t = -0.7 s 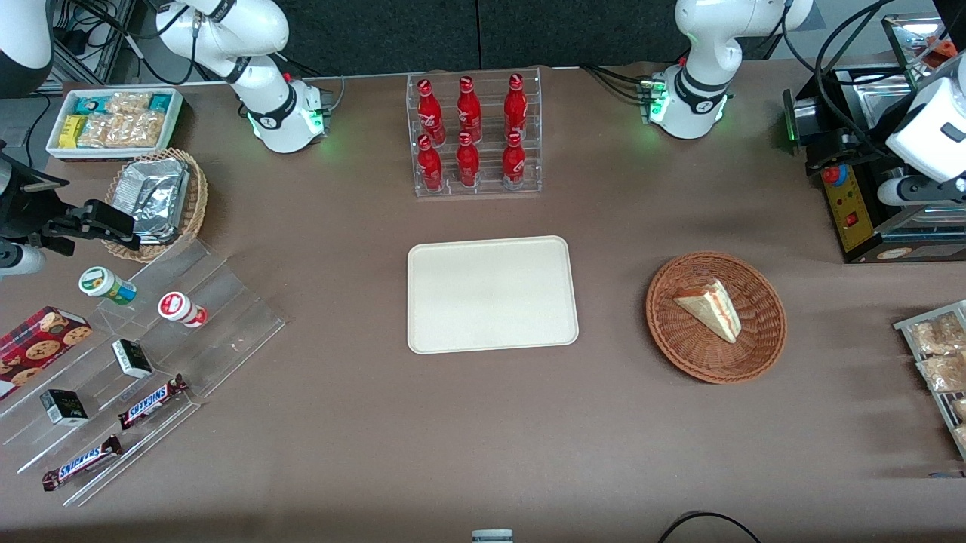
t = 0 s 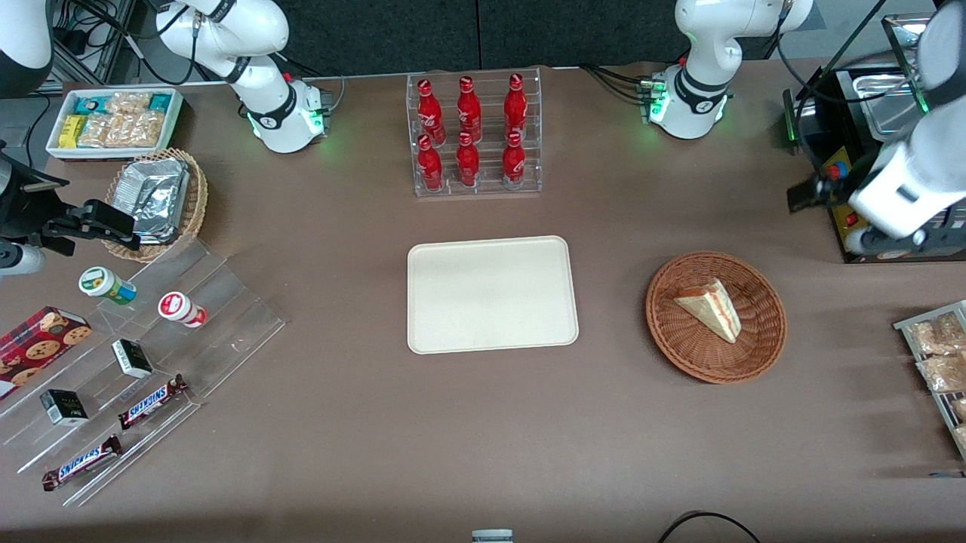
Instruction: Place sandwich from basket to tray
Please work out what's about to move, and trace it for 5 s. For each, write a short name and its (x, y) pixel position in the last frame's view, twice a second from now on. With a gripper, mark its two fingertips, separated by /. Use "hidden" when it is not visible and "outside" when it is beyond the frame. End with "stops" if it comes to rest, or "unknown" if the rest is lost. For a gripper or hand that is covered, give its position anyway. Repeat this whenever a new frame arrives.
triangular sandwich: (711, 309) (711, 309) (711, 309) (711, 309) (711, 309) (711, 309) (711, 309) (711, 309) (704, 305) (672, 299) (586, 294)
gripper: (794, 205)/(856, 202) (765, 280)/(816, 265) (740, 323)/(776, 295) (725, 325)/(754, 293) (711, 319)/(737, 288) (705, 311)/(730, 281) (701, 307)/(725, 277) (702, 301)/(712, 287) (711, 296)/(718, 287) (668, 278)/(675, 271) (571, 264)/(579, 260)

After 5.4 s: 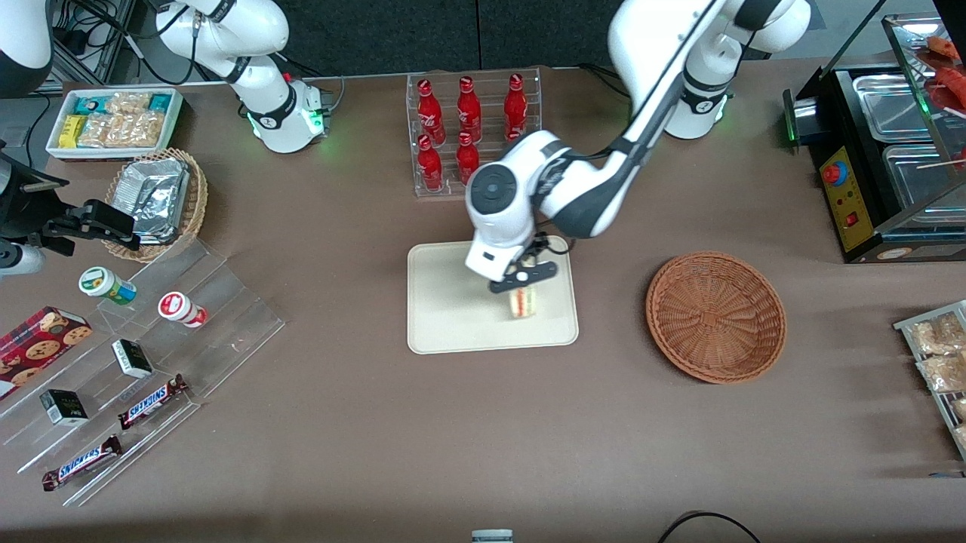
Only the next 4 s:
triangular sandwich: (522, 291) (492, 285) stops
gripper: (514, 264)/(523, 261) (483, 262)/(492, 260) (481, 266)/(496, 262) (465, 273)/(504, 263) (507, 265)/(551, 244) (623, 215)/(672, 185) (744, 185)/(806, 165) (805, 159)/(871, 154) (819, 156)/(886, 155)

